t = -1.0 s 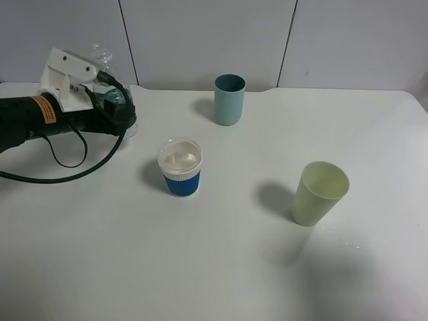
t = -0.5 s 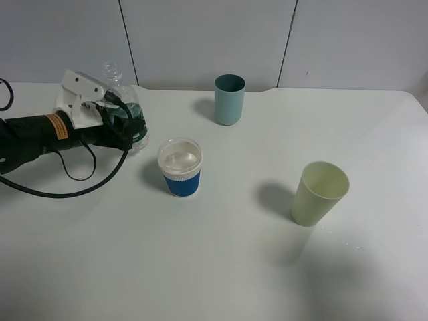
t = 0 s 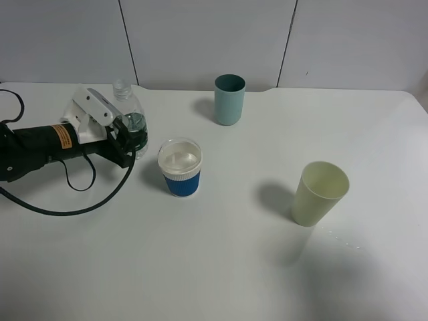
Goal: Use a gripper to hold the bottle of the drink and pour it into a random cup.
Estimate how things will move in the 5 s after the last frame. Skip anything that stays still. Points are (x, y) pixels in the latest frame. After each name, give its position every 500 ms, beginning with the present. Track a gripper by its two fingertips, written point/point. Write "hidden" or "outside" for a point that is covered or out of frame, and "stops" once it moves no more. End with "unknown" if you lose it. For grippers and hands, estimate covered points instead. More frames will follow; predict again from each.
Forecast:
black robot gripper: (145, 136)/(128, 120) (148, 139)/(129, 123) (150, 139)/(127, 121) (151, 133)/(117, 113) (136, 119)/(94, 98) (93, 92)/(47, 71) (46, 66)/(0, 44) outside outside outside outside

